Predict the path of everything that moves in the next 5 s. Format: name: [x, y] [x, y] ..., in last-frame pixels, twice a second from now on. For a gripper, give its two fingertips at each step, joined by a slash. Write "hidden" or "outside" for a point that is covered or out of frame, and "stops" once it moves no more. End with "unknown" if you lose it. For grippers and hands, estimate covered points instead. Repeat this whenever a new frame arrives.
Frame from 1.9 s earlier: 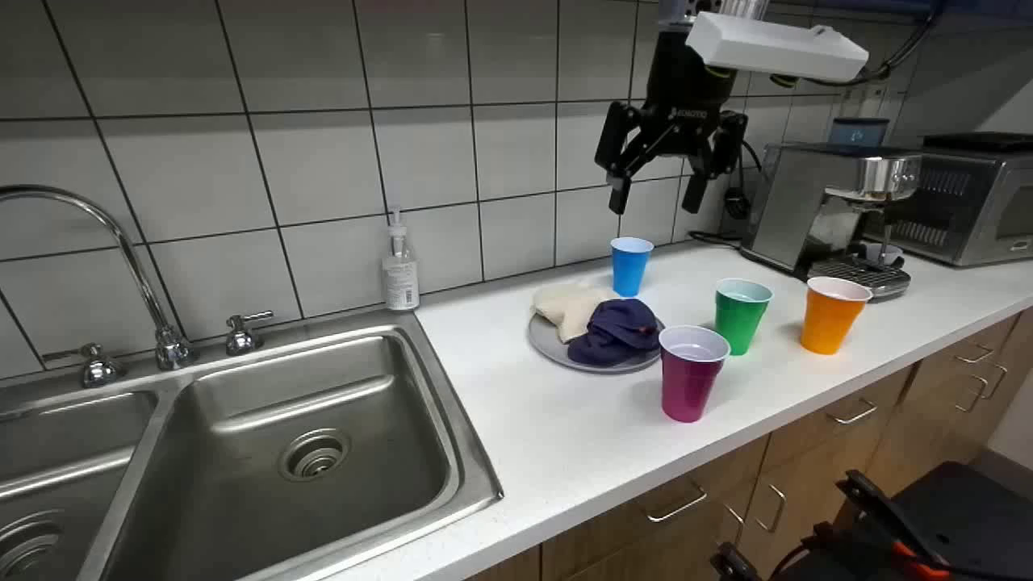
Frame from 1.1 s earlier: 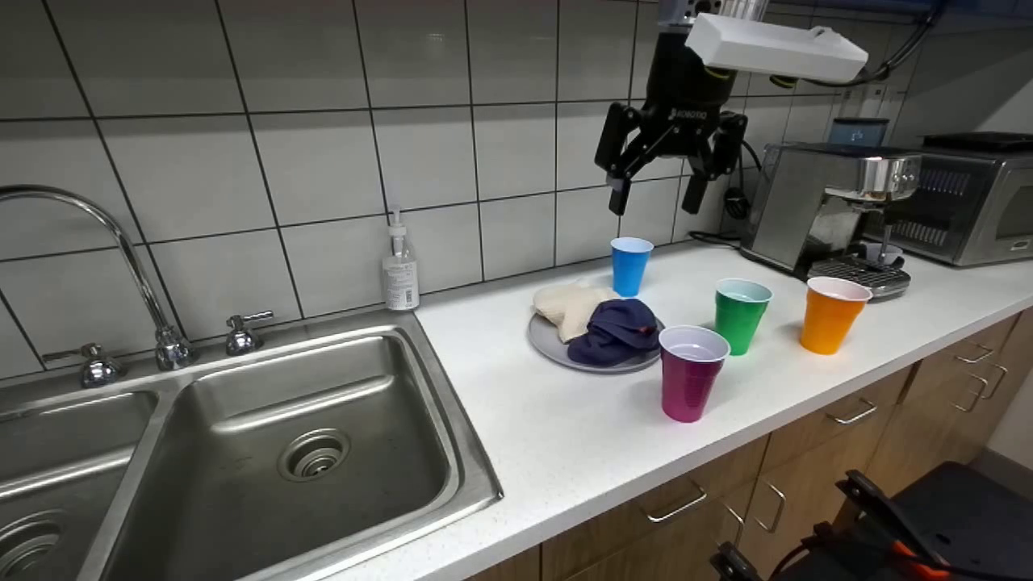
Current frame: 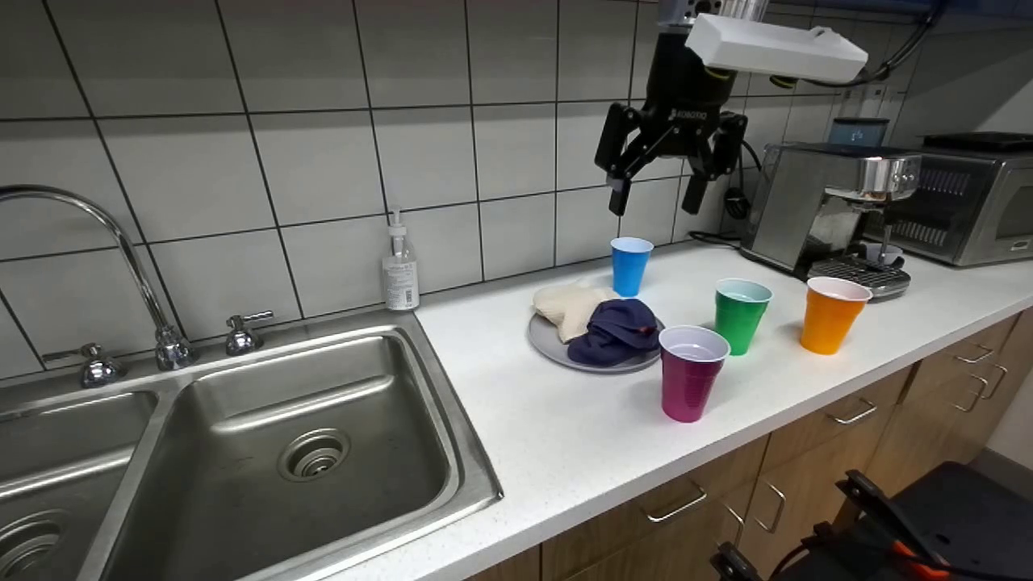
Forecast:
gripper: [685, 209]/[621, 212] [685, 235]/[622, 241] [670, 251]/[613, 261] [672, 261]/[617, 272] [672, 269]/[619, 280] [667, 282]/[617, 292] [661, 300]/[614, 311] [666, 312]/[621, 323] [672, 316]/[627, 328] [665, 328]/[619, 338] [657, 336]/[625, 343]

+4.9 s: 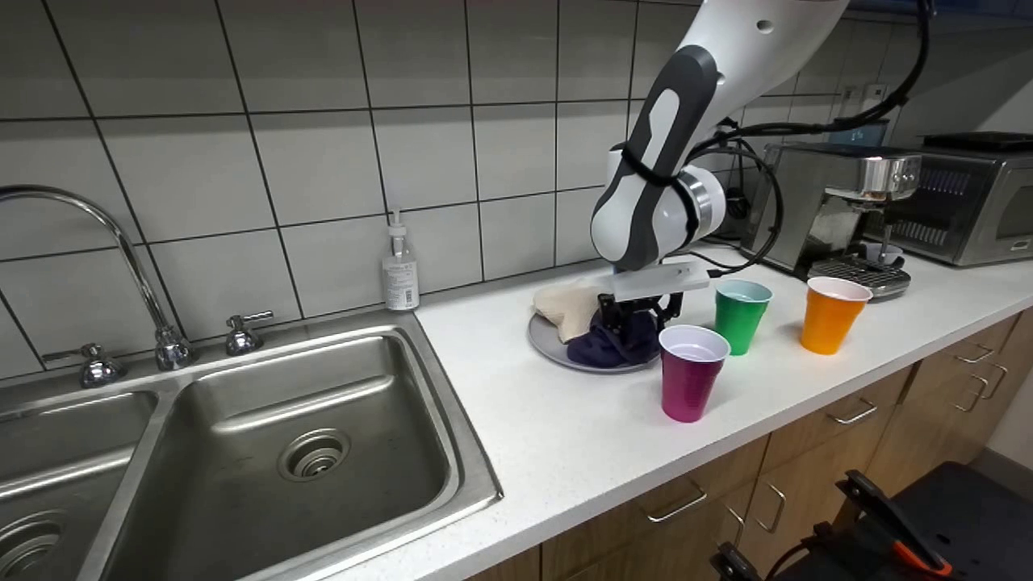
navy blue cloth: [615, 336] [614, 336] [612, 333] [612, 320] [612, 302] [595, 290] [573, 287] [553, 301] [544, 329] [561, 362] [577, 392]
gripper: [659, 335]/[624, 343] [643, 340]/[635, 342] [639, 337]/[635, 338] [635, 303]/[631, 304] [632, 274]/[627, 275] [604, 257]/[600, 258] [580, 243]/[576, 243] [563, 260]/[559, 260] [553, 284]/[549, 285] [568, 319]/[564, 321] [584, 355]/[580, 357]

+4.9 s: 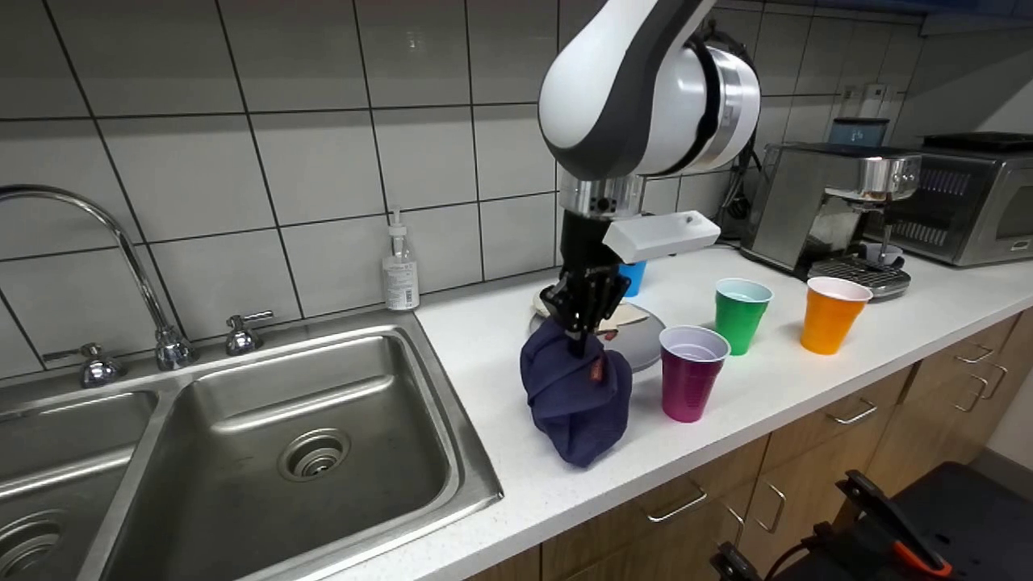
navy blue cloth: [576, 391] [579, 402] [581, 414] [583, 423] stops
gripper: [582, 351]/[578, 352] [593, 375]/[590, 377] [589, 371]/[578, 378] [590, 343]/[553, 363] [596, 313]/[547, 331] [612, 288]/[561, 298] [620, 280]/[568, 283] [619, 282]/[567, 283] [617, 306]/[564, 300] stops

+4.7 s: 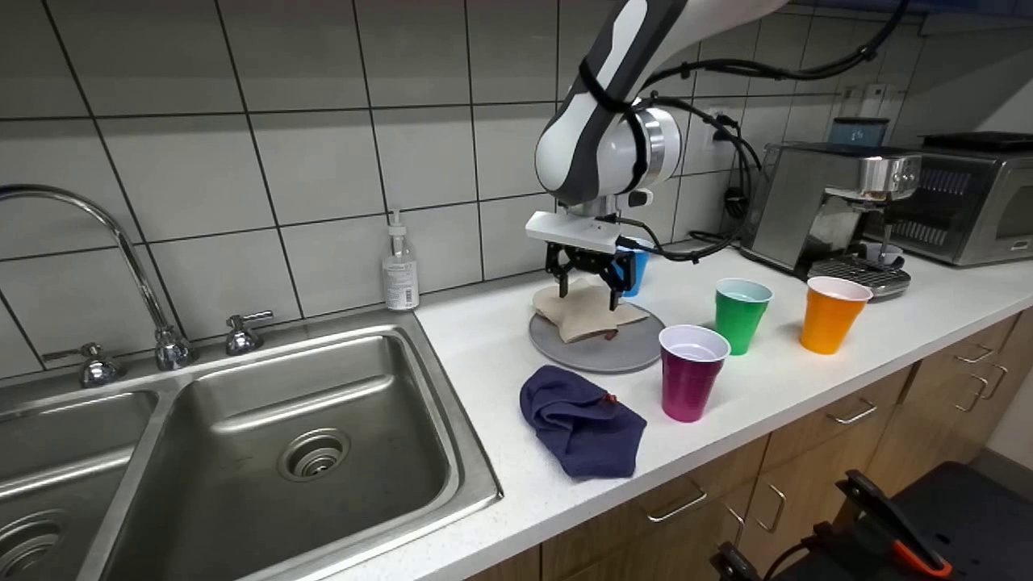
beige cloth: [583, 311] [583, 311] [584, 311] [584, 312] [584, 312] [583, 313] [582, 312] [580, 310] [577, 308] [567, 305] [548, 303]
gripper: [612, 307]/[565, 297] [609, 303]/[566, 292] [608, 311]/[569, 299] [608, 314]/[570, 301] [609, 314]/[572, 302] [607, 321]/[571, 309] [592, 318]/[577, 313] [586, 315]/[581, 313] [584, 309]/[578, 307] [569, 301]/[564, 299] [550, 296]/[544, 294]

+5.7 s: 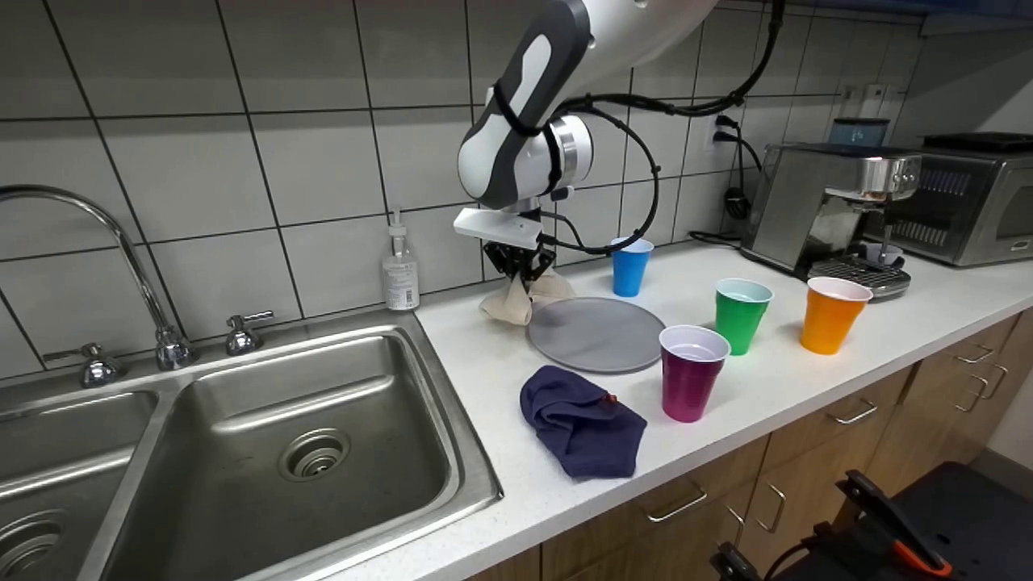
beige cloth: [523, 299] [515, 306] [511, 324] [508, 328] stops
gripper: [524, 294]/[517, 292] [516, 302]/[509, 301] [514, 321]/[508, 320] [519, 324]/[500, 322] [535, 313]/[492, 312] [547, 294]/[503, 293] [573, 285]/[532, 281] [596, 277]/[558, 268] [612, 273]/[580, 260] [626, 265]/[599, 250] [639, 258]/[615, 243]

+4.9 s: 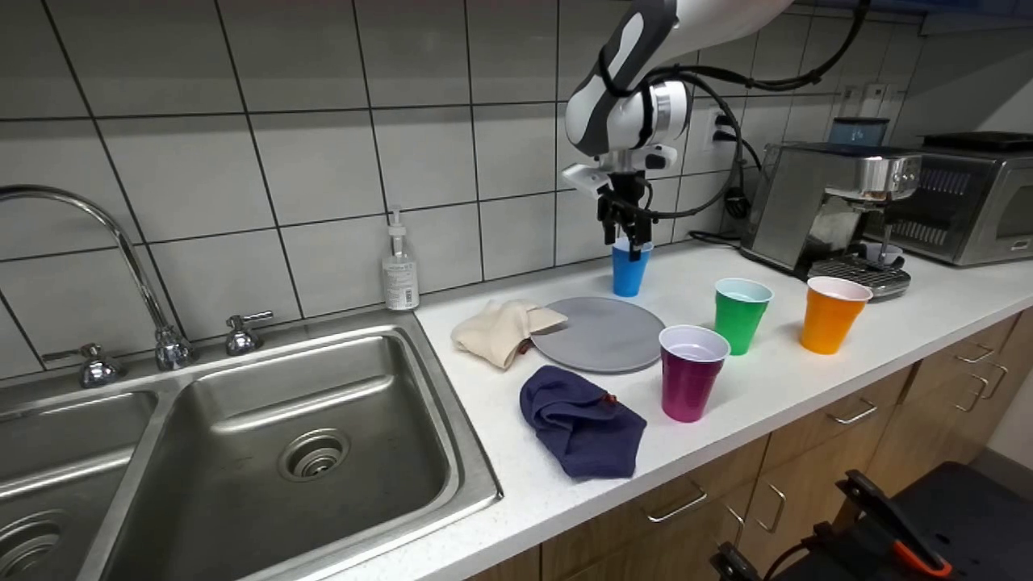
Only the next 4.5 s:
gripper: [635, 260]/[610, 245] [650, 256]/[627, 240] [652, 259]/[630, 243] [652, 258]/[630, 243] [654, 262]/[632, 246] [654, 262]/[634, 246] [651, 268]/[633, 251] [650, 271]/[633, 255] [645, 271]/[636, 262] [641, 265]/[641, 265]

